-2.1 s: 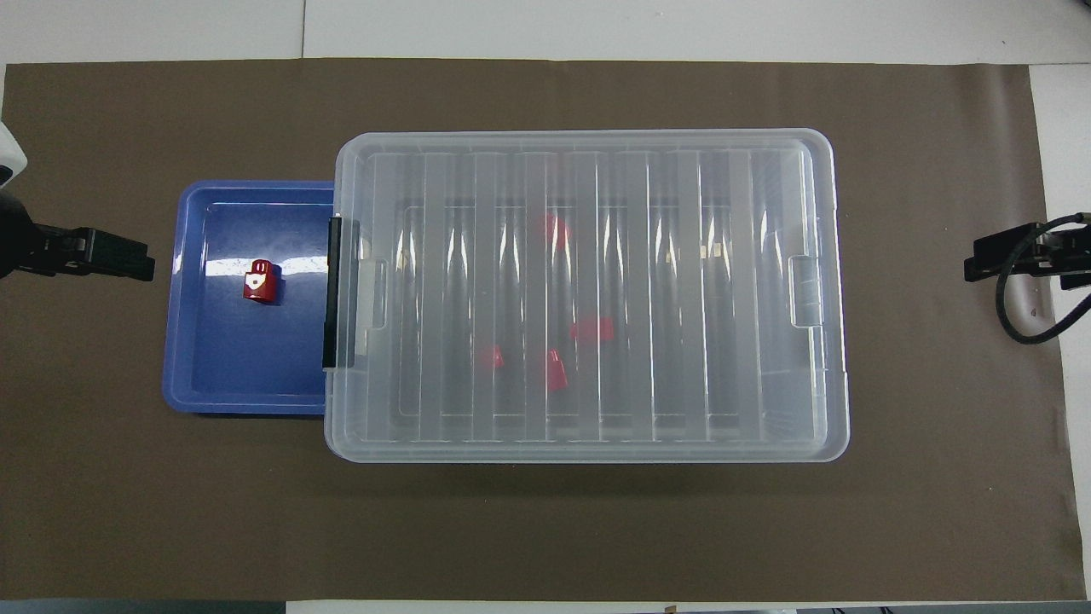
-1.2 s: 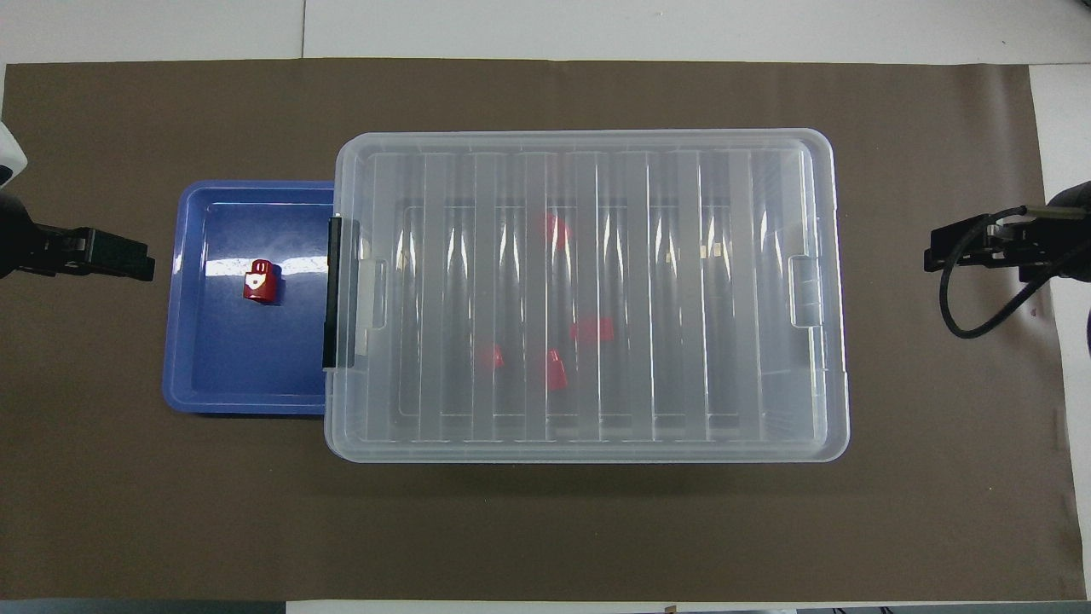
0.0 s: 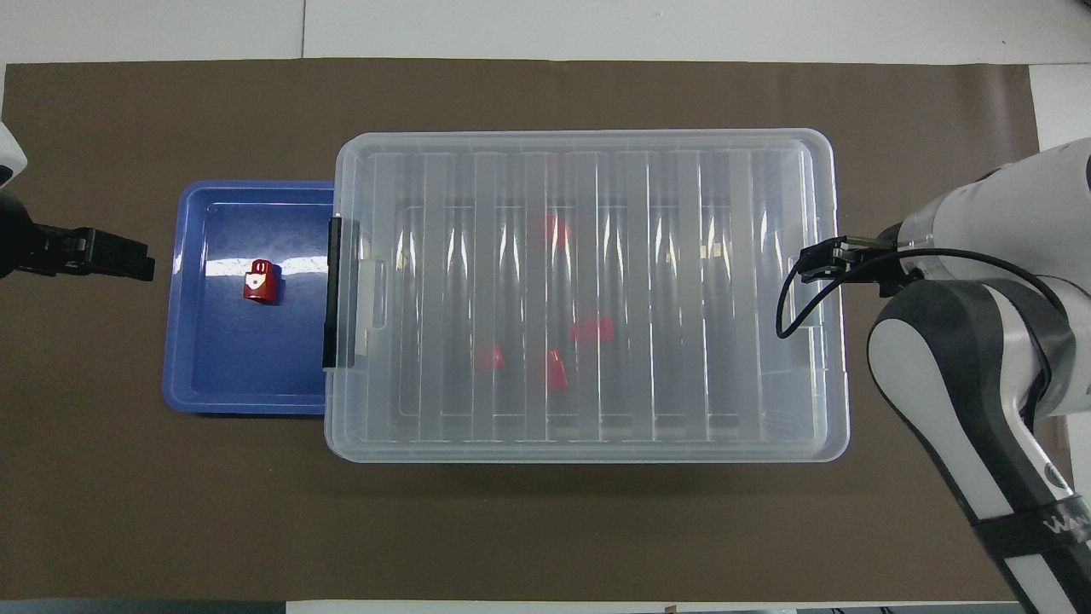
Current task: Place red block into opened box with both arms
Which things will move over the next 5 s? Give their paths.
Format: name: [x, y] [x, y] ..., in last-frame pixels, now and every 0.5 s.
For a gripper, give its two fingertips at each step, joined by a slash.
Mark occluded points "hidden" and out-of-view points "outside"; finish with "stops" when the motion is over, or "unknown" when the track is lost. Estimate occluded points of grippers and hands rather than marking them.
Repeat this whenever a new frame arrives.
clear ribbed plastic lid: [586, 295] [598, 295] [658, 295] [715, 297] [749, 297] [773, 297] [786, 297] stops
red block: [261, 281] [261, 281] [261, 281] [261, 281] [261, 281] [261, 281] [261, 281] [248, 274] [280, 258] [387, 267] [454, 270]
robot's left gripper: [137, 266]/[45, 263] [134, 263]/[41, 261] [186, 254]/[104, 252] [241, 279]/[172, 278] [273, 276]/[211, 274] [280, 279]/[220, 278] [272, 277]/[237, 277] [254, 271]/[230, 270] [290, 254]/[262, 255] [426, 266]/[400, 268] [456, 263]/[433, 265]
robot's right gripper: [882, 286]/[811, 273] [902, 288]/[831, 279] [965, 282]/[895, 279] [1023, 286]/[953, 286] [1056, 284]/[984, 286] [1086, 283]/[1013, 285] outside/[1023, 286] outside/[1014, 267] [1032, 262]/[948, 261] [1009, 266]/[922, 265] [1006, 272]/[920, 273]

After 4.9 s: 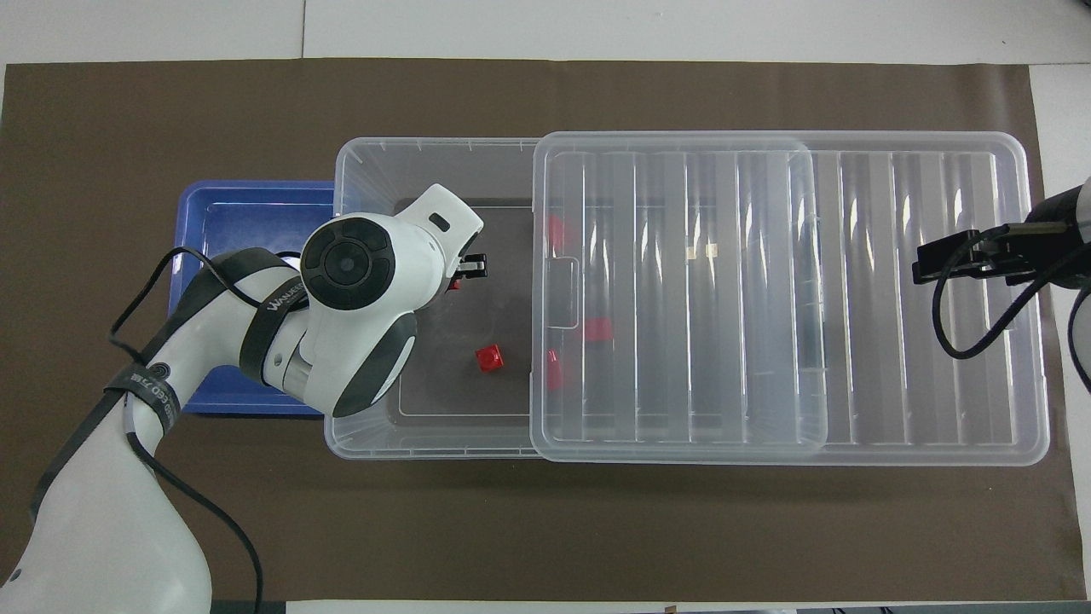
clear ribbed plastic lid: [786, 297] [786, 297] [786, 297] [786, 297] [786, 297] [786, 297] [782, 297] [750, 295] [693, 293] [639, 293] [599, 293]
robot's left gripper: [454, 263]/[430, 265] [465, 259]/[443, 261] [479, 248]/[425, 253] [447, 248]/[378, 256] [355, 245]/[278, 250] [239, 240]/[162, 239] [176, 236]/[92, 231] [143, 239]/[54, 236] [136, 254]/[47, 251] [140, 269]/[51, 265] [140, 271]/[52, 264]
robot's right gripper: [1009, 272]/[922, 272] [1007, 270]/[922, 275] [1010, 270]/[925, 275] [1035, 272]/[981, 278] outside [1086, 276]/[1085, 276] [1056, 273]/[1055, 273] [1000, 268]/[999, 268] [940, 264]/[940, 264] [889, 263]/[888, 263] [853, 265]/[852, 265]

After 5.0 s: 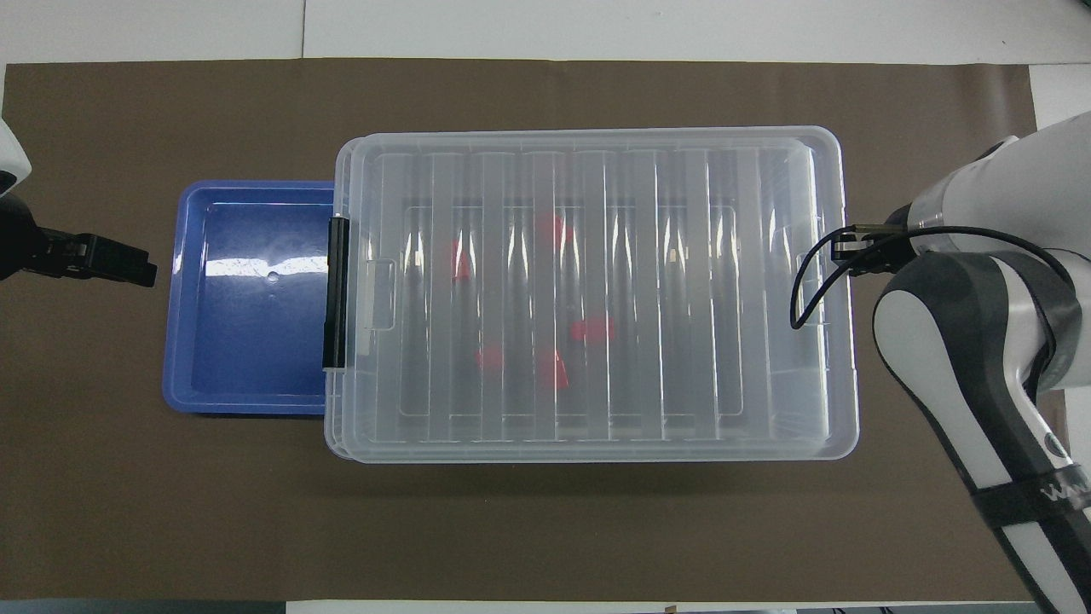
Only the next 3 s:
robot's right gripper: [852, 265]/[851, 265] [843, 266]/[842, 266] [868, 271]/[858, 270] [1027, 265]/[950, 262] [1078, 265]/[988, 263] stops

